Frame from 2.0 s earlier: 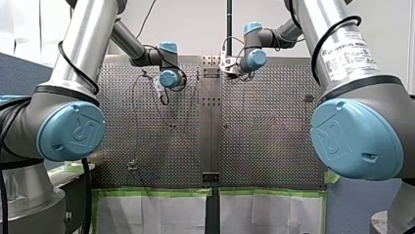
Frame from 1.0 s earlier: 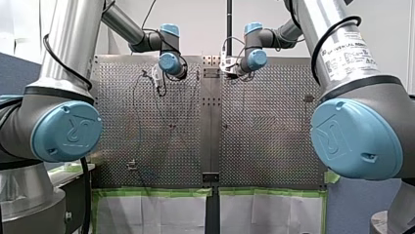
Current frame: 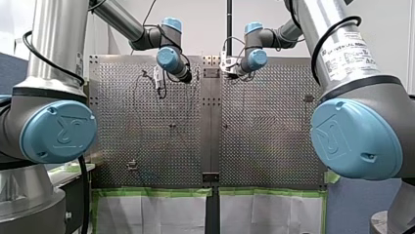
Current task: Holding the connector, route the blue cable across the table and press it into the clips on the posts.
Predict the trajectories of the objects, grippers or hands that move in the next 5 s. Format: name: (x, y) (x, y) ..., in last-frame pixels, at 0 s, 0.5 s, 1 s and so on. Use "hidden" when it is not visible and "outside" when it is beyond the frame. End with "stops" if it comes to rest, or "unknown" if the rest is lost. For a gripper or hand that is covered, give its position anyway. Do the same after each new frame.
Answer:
robot's left gripper: (189, 76) (198, 68) (210, 64) (210, 61) (210, 69) (209, 69) (211, 72) (211, 73) (212, 74) (211, 76) (212, 85)

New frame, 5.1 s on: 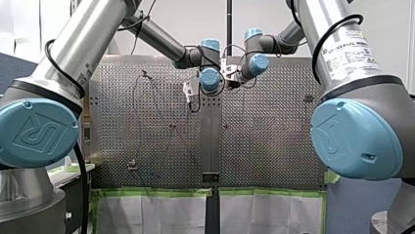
blue cable with connector: (167, 119) (167, 119) (168, 120) (168, 121) (170, 122) (171, 123) (173, 123) stops
robot's left gripper: (212, 87) (210, 96) (210, 111) (209, 128) (212, 124) (215, 127) (215, 127) (216, 126) (213, 122) stops
robot's right gripper: (229, 84) (233, 97) (234, 102) (233, 111) (240, 122) (246, 126) (250, 124) (253, 125) (257, 121) (258, 120) (261, 120)

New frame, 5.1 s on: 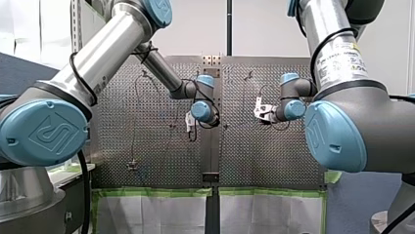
robot's left gripper: (217, 120) (225, 122) (234, 123) (238, 128) (242, 134) (244, 124) (241, 126) stops

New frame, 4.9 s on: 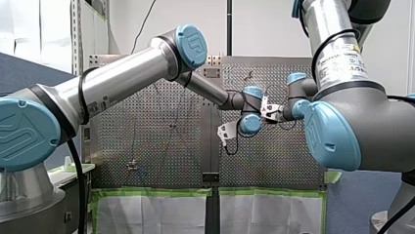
robot's left gripper: (241, 126) (239, 125) (240, 114) (240, 101) (241, 92) (240, 91) (247, 86) (244, 82) (240, 78) stops
robot's right gripper: (267, 119) (267, 119) (266, 110) (267, 93) (267, 76) (266, 74) (265, 72) (263, 70) (263, 69) (266, 72) (269, 73)

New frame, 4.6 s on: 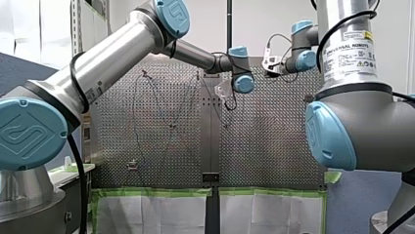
robot's left gripper: (237, 78) (237, 80) (238, 82) (241, 77) (236, 69) (224, 63) (220, 52) (222, 59) (223, 88) (219, 99) (215, 108)

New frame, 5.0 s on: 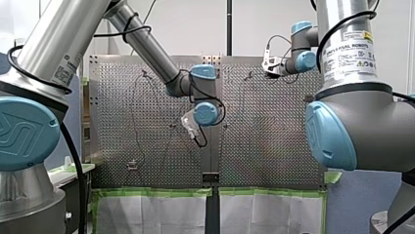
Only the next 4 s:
robot's left gripper: (215, 108) (209, 116) (203, 123) (195, 129) stops

